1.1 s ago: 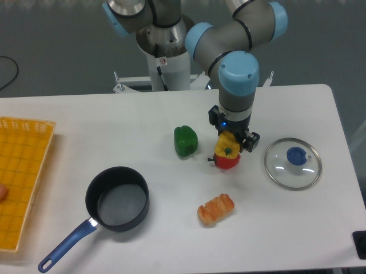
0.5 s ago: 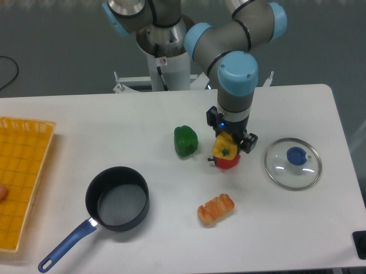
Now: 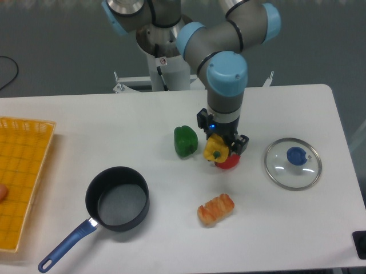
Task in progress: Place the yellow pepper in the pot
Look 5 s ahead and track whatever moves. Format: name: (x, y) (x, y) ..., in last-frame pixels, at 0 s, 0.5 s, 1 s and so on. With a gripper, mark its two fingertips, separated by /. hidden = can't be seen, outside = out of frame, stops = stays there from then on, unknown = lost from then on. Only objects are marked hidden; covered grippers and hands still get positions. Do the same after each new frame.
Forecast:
yellow pepper: (216, 148) (197, 155) (169, 168) (143, 179) (127, 186) (118, 190) (116, 192) (118, 194) (118, 196) (118, 200) (119, 200)
gripper: (228, 152)/(212, 141) (210, 158)/(193, 147) (184, 169)/(167, 159) (154, 179)/(137, 170) (138, 188)/(123, 180) (130, 191)/(114, 182) (129, 194)/(113, 185) (130, 198)/(113, 187) (132, 198)/(114, 187) (133, 198)/(113, 186) (147, 190)/(124, 176)

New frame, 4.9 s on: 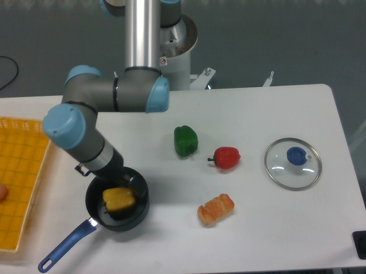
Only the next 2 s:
gripper: (141, 193)/(118, 179) (177, 187)/(150, 175) (220, 183)/(192, 167) (264, 172)/(237, 153) (273, 174)/(252, 150)

